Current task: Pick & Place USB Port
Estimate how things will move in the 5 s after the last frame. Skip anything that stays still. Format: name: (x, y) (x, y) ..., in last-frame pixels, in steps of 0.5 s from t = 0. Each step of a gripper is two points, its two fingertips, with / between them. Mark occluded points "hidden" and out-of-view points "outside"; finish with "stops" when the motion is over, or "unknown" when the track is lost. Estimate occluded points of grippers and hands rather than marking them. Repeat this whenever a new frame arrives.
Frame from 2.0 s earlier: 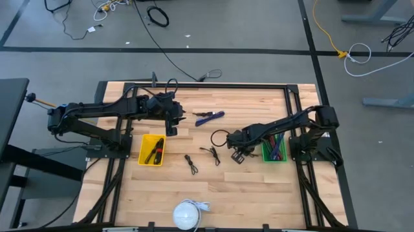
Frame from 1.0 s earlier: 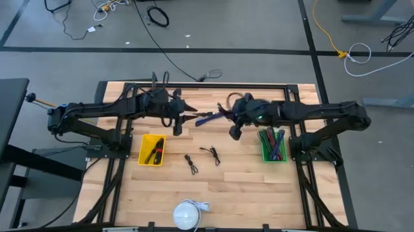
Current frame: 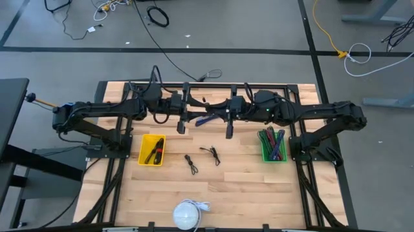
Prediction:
black cable with red tie: (206, 105) (203, 104) (204, 104) (184, 103) (156, 122) (150, 138) (152, 146) (153, 148) hidden hidden (152, 148)
robot's left gripper: (208, 106)/(207, 113) (207, 109)/(207, 110) (207, 108)/(207, 109) (181, 110)/(181, 110) (150, 129)/(150, 129) (148, 148)/(148, 149) (151, 151)/(153, 151) (158, 146)/(161, 149) (177, 148)/(177, 153) (187, 156)/(184, 160) (191, 161)/(187, 164)
robot's right gripper: (207, 108)/(207, 108) (203, 108)/(203, 107) (204, 110)/(204, 104) (219, 103)/(223, 95) (224, 100)/(227, 94) (226, 96)/(229, 91) stops

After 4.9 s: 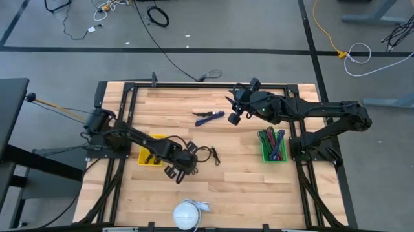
black bundled USB cable: (191, 165) (193, 166) (193, 164) (190, 155) hidden hidden hidden hidden (151, 149) stops
robot's left gripper: (190, 160)/(187, 164) (193, 162)/(190, 165) (190, 162)/(190, 162) (179, 147)/(179, 148) (145, 141)/(145, 141) (147, 147)/(147, 148) (148, 146)/(151, 148) (173, 135)/(174, 138) (193, 142)/(191, 145) (208, 149)/(206, 151) (214, 153)/(212, 155)
robot's right gripper: (226, 97)/(229, 91) (227, 98)/(230, 93) (228, 99)/(231, 94) (228, 100)/(232, 94) (229, 100)/(232, 94) (229, 101)/(233, 95) (230, 100)/(233, 94) (228, 102)/(231, 97) (227, 119)/(230, 115) stops

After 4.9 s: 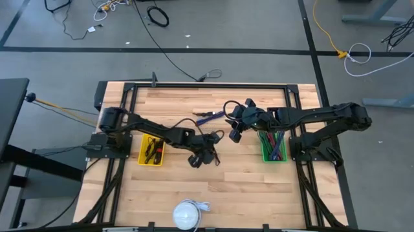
black bundled USB cable: (213, 155) (213, 155) (213, 155) (213, 155) (214, 155) (201, 143) hidden hidden (155, 146) (155, 146) hidden
robot's left gripper: (215, 153)/(213, 155) (217, 152)/(214, 155) (218, 156)/(214, 160) (217, 153)/(214, 156) (217, 155)/(216, 156) (203, 143)/(203, 144) (169, 134)/(170, 135) (154, 145)/(155, 145) (152, 147)/(155, 148) (155, 143)/(158, 145) (159, 129)/(162, 132)

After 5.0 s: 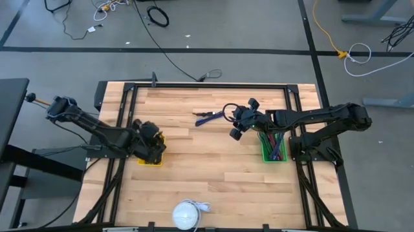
black bundled USB cable: (204, 114) (204, 114) (204, 114) (204, 114) (204, 114) (205, 114) (205, 114) (209, 114) (208, 112) (186, 118) (161, 129)
white dome device with cord: (187, 215) (187, 215) (189, 214) (195, 211) stops
robot's left gripper: (159, 129)/(162, 132) (174, 111)/(176, 115) (184, 106)/(186, 109) (200, 108)/(200, 111) (203, 113)/(204, 117) (203, 113)/(204, 116) (203, 114)/(204, 117) (208, 114)/(208, 114) (210, 115)/(210, 116) (182, 117)/(183, 117) (154, 134)/(154, 135)

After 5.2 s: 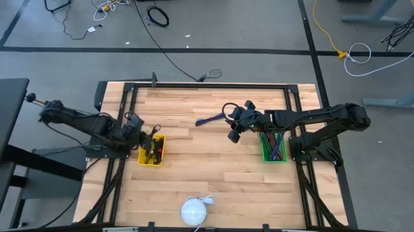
black bundled USB cable: (153, 133) (153, 144) (153, 147) stops
robot's left gripper: (151, 137)/(152, 137) (149, 148)/(150, 148) (148, 150)/(150, 150) (151, 148)/(154, 150) (159, 125)/(161, 129) (159, 119)/(161, 122) (159, 119)/(161, 123) (161, 123)/(163, 127) stops
robot's right gripper: (226, 121)/(228, 116) (226, 121)/(228, 116) (226, 121)/(228, 116) (226, 121)/(228, 116) (217, 124)/(219, 119) (207, 127)/(208, 123) (208, 125)/(209, 120) (209, 123)/(210, 117) (211, 121)/(211, 121) (209, 120)/(209, 120) (214, 119)/(216, 112)

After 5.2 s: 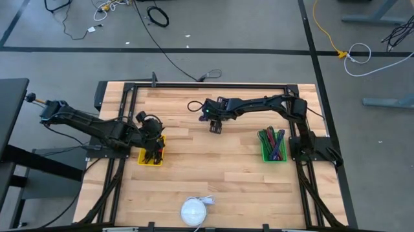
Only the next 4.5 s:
blue bundled USB cable: (213, 119) (214, 119) (214, 119) (219, 122) (232, 126) (261, 137) (271, 135) (274, 137) (272, 138) hidden
robot's right gripper: (213, 122)/(216, 112) (213, 122)/(215, 113) (214, 122)/(215, 117) (217, 122)/(217, 122) (229, 127)/(229, 126) (260, 138)/(260, 137) (277, 139)/(278, 139) (275, 138)/(275, 138) (271, 139)/(274, 138) (261, 138)/(268, 135)

